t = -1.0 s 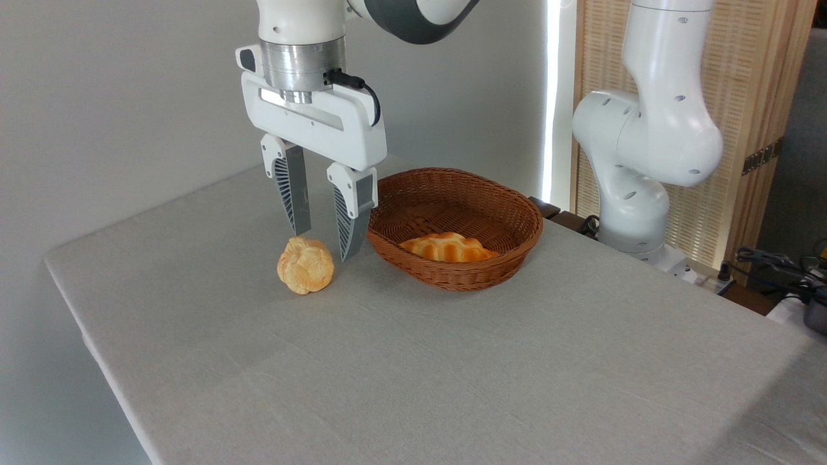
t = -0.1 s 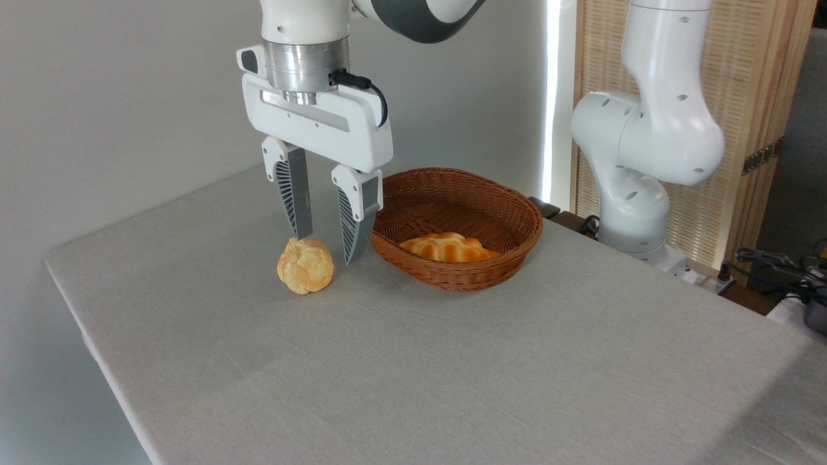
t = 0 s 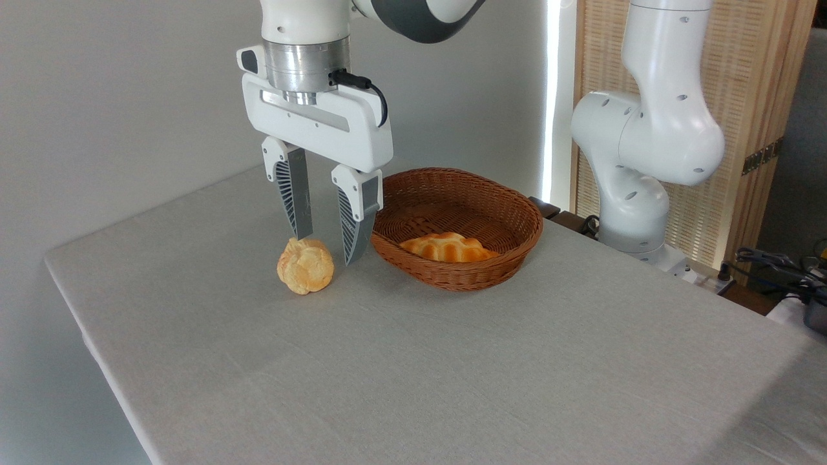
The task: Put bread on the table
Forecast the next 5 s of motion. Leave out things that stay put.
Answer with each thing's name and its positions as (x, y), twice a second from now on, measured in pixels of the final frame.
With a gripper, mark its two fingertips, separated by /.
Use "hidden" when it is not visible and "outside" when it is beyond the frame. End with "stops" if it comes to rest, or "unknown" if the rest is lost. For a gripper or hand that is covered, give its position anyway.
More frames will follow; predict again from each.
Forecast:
robot gripper: (304, 238)/(350, 264) (302, 237)/(349, 263) (301, 236)/(347, 262) (300, 235)/(346, 261) (300, 235)/(346, 261) (301, 236)/(348, 264) (330, 215)/(369, 239) (398, 202)/(424, 228) (431, 215)/(449, 238) (436, 224)/(450, 246) (437, 232)/(448, 251)

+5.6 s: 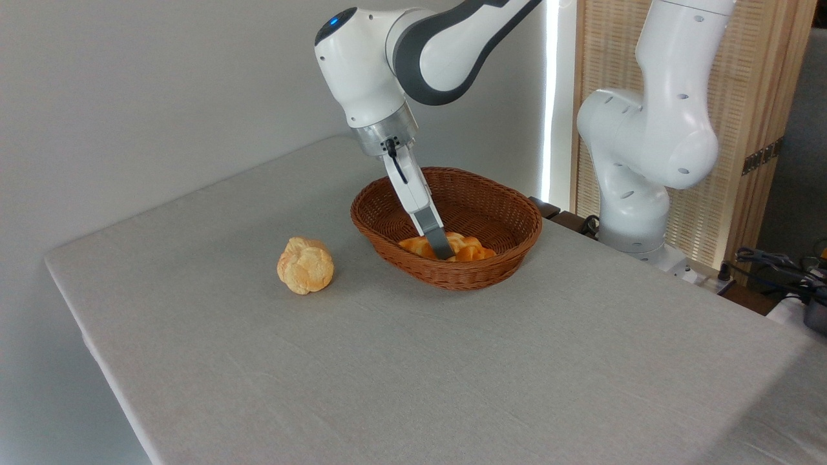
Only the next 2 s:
golden croissant: (447, 251) (441, 225) (382, 222) (337, 264) (328, 292)
robot gripper: (438, 242)/(445, 257) (433, 215)/(440, 229) (381, 210)/(387, 226) (340, 249)/(343, 265) (324, 259)/(334, 283)

